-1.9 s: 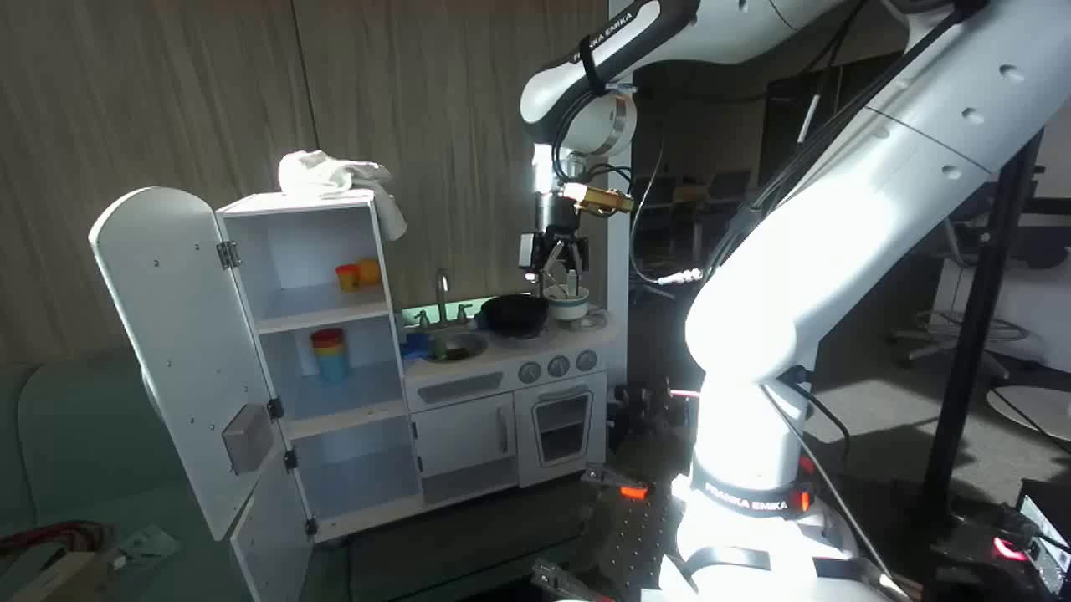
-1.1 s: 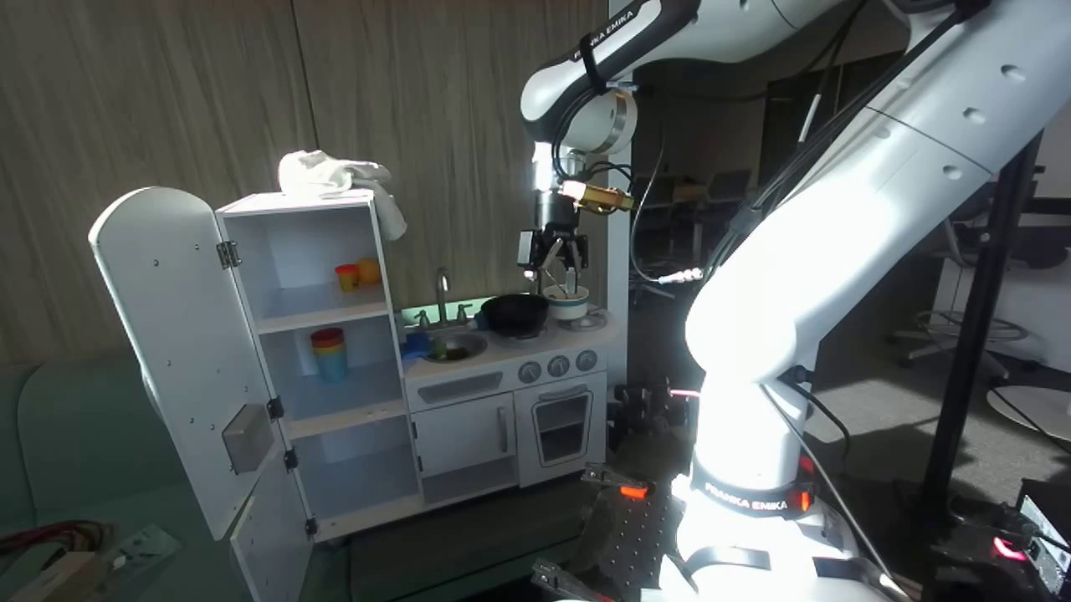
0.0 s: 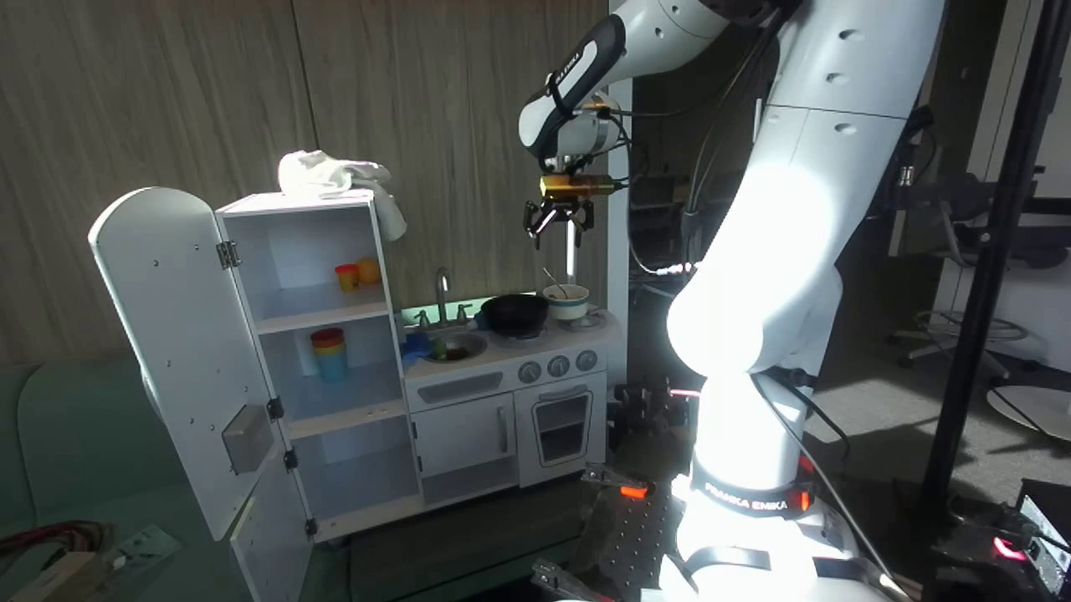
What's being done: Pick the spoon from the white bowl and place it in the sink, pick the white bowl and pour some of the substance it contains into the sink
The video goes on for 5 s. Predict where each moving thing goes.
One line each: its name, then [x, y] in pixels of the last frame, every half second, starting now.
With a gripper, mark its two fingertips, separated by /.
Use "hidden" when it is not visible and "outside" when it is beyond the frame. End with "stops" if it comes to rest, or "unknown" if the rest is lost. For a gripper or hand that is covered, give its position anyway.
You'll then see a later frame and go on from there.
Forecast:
metal spoon: [559, 288] [559, 288] [559, 288] [559, 288] [559, 288] [559, 288] [559, 288] [558, 287] [539, 272] [511, 251] [483, 257]
gripper: [577, 246]/[540, 249] [585, 256]/[551, 261] [578, 264]/[545, 271] [576, 270]/[545, 279] [570, 271]/[540, 280] [568, 272]/[543, 281] [558, 276]/[551, 279] [554, 277]/[551, 278] [556, 255]/[554, 256] [520, 228]/[517, 229] [444, 227]/[441, 227]

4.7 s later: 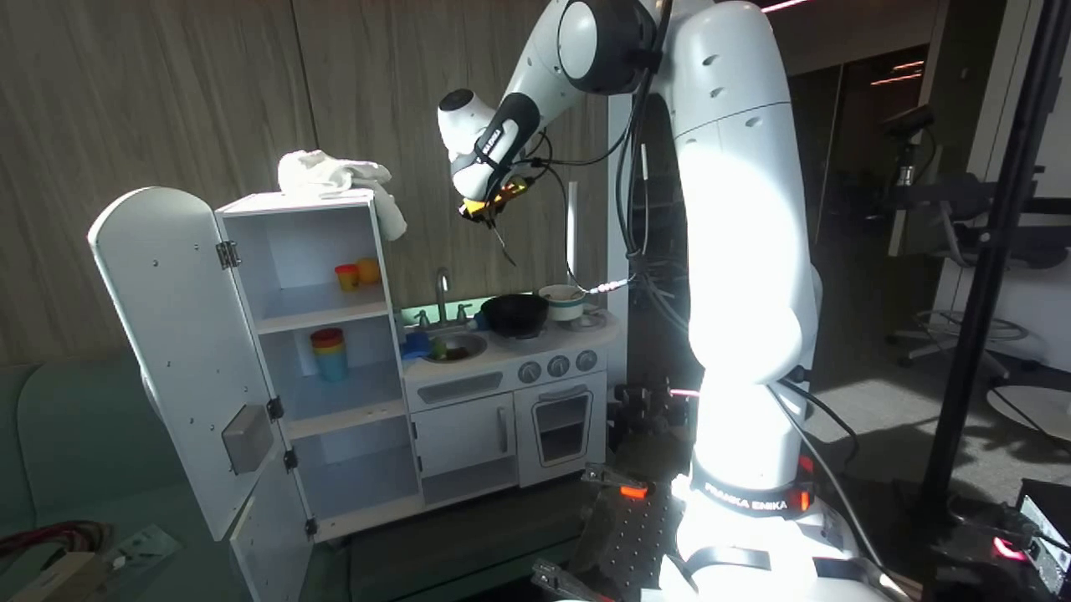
metal spoon: [502, 244] [473, 264] [449, 285] [456, 318] [453, 333] [453, 340] stops
gripper: [492, 225]/[490, 226] [437, 228]/[434, 228] [447, 261]/[445, 261] [452, 290]/[450, 291] [453, 309]/[448, 310] [455, 303]/[429, 307] [475, 266]/[440, 271] [528, 231]/[491, 232] [570, 239]/[533, 230] [582, 272]/[550, 261] [604, 307]/[574, 298]

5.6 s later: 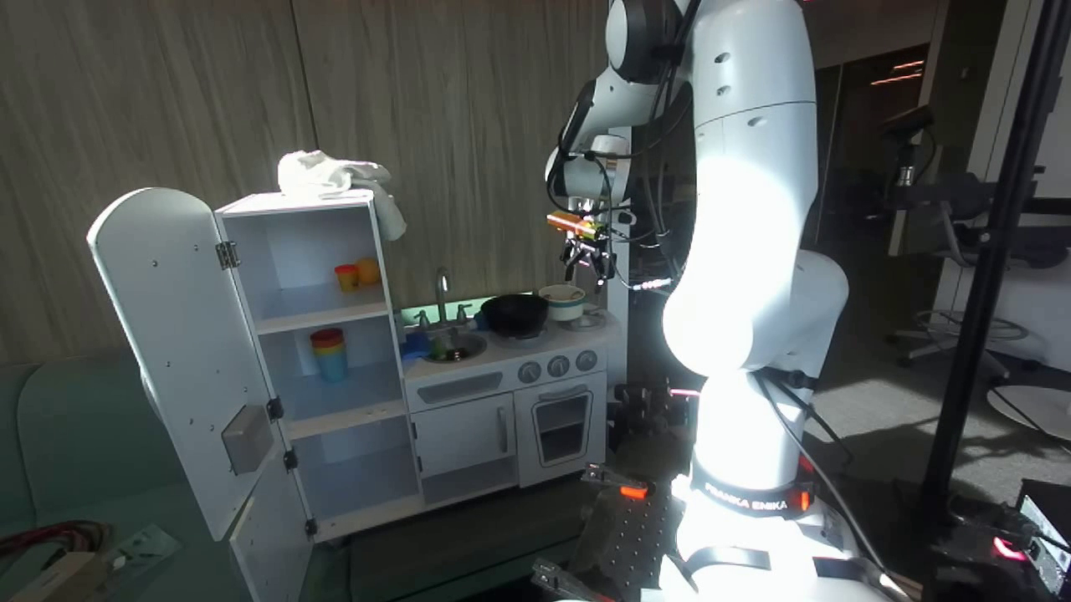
white bowl with teal band: [562, 303] [562, 303] [562, 303] [561, 302] [566, 297] [571, 293] [559, 287] [538, 281] [518, 276] [499, 275] [481, 276]
black frying pan: [514, 314] [514, 314] [514, 314] [513, 318] [508, 375] [502, 431] hidden hidden hidden hidden hidden
gripper: [597, 293]/[570, 282] [588, 297]/[563, 287] [589, 307]/[564, 297] [585, 312]/[568, 306] [578, 311]/[576, 310] [587, 302]/[586, 301] [590, 290]/[588, 290] [576, 283]/[574, 283] [546, 269]/[544, 269] [524, 270]/[522, 271] [506, 267]/[504, 267]

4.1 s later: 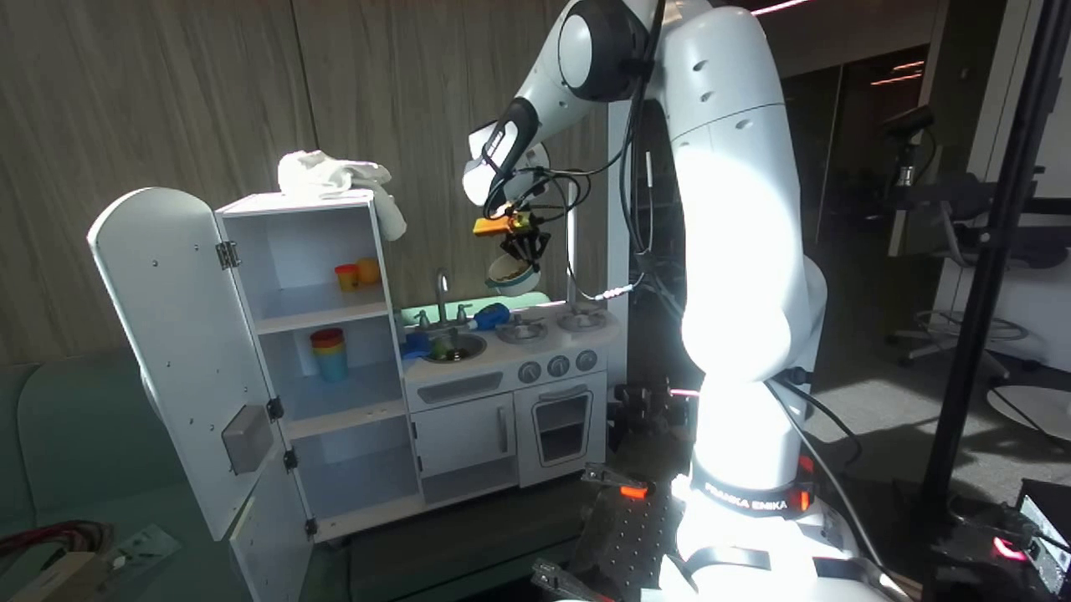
white bowl with teal band: [512, 274] [494, 275] [476, 277] [459, 277] [447, 275] [437, 271] [440, 256] [453, 267] [441, 259] [432, 251] [435, 246]
gripper: [538, 270]/[536, 270] [519, 269]/[517, 270] [501, 264]/[499, 265] [481, 262]/[480, 263] [469, 262]/[467, 263] [455, 251]/[454, 253] [454, 232]/[452, 233] [467, 244]/[466, 246] [454, 235]/[453, 237] [443, 227]/[442, 229] [450, 233]/[449, 235]

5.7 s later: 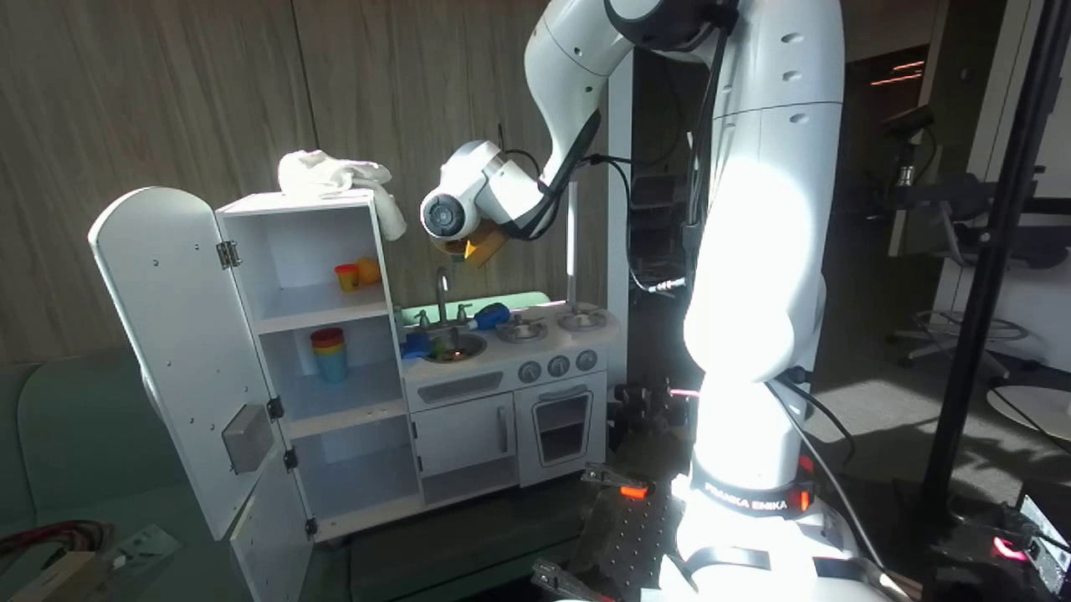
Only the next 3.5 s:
white bowl with teal band: [455, 231] [496, 218] [528, 250] [553, 277] [563, 289] [572, 296] [577, 301] [579, 303]
gripper: [472, 208]/[471, 210] [519, 202]/[517, 204] [567, 240]/[565, 241] [577, 277]/[575, 277] [591, 285]/[589, 286] [596, 293]/[595, 293] [600, 302]/[598, 301] [602, 301]/[591, 299]

